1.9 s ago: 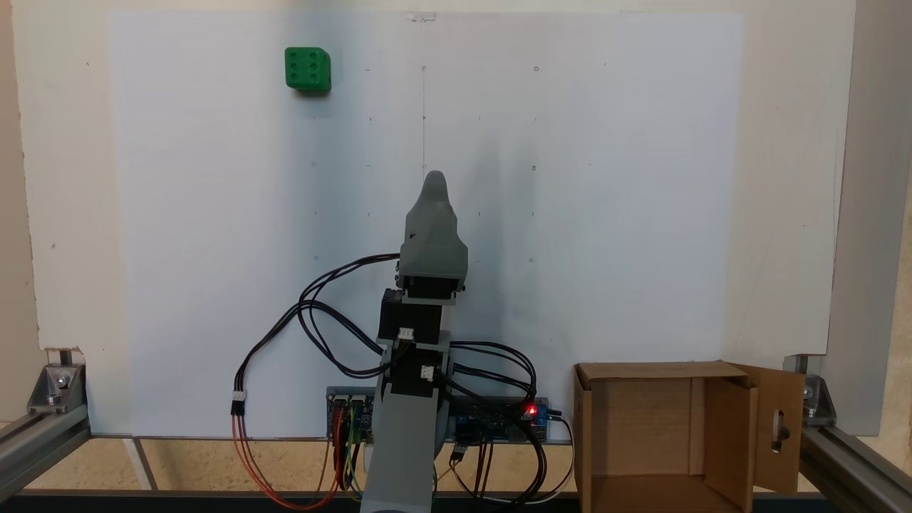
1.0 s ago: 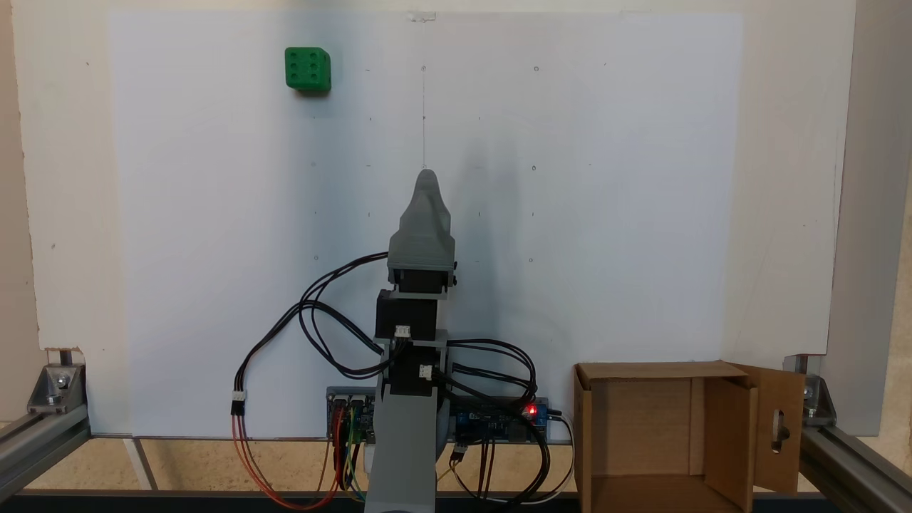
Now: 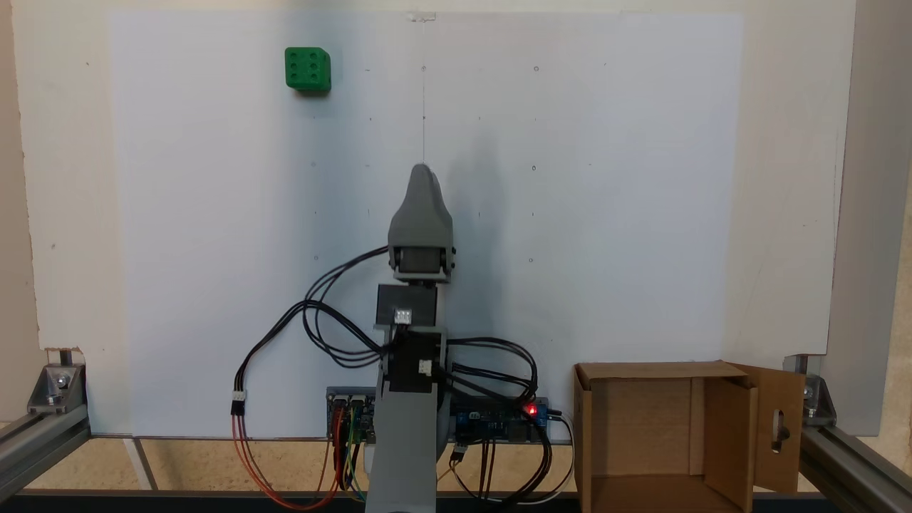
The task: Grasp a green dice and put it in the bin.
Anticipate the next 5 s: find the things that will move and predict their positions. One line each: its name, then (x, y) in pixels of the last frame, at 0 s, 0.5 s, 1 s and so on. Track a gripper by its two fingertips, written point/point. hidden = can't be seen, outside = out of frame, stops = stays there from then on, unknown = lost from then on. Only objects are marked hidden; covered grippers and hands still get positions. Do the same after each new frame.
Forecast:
gripper: (408, 198)/(419, 182) (399, 121)/(411, 142) (362, 90)/(373, 147) outside/(263, 73) outside/(254, 54) outside/(241, 25) outside/(255, 15) outside/(265, 21) outside/(269, 24) outside/(278, 23) outside/(283, 26)

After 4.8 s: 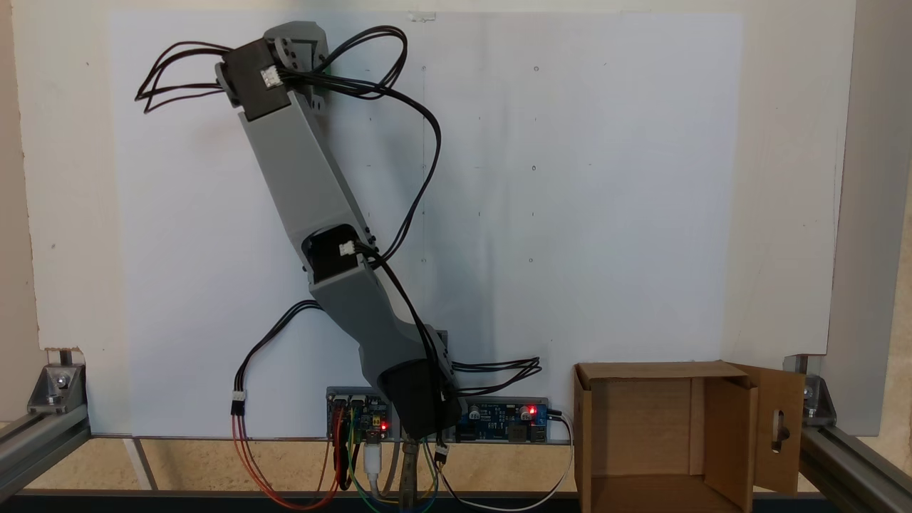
green dice: hidden hidden hidden hidden (688, 322) (680, 455) (673, 442) stops
gripper: outside/(281, 26) outside/(286, 24) outside/(301, 6) (544, 17)/(523, 47) (845, 358)/(803, 362) (734, 458)/(704, 459) (788, 474)/(726, 472) (911, 399)/(823, 375) (492, 17)/(481, 67) (385, 118)/(394, 135) (409, 178)/(413, 179)

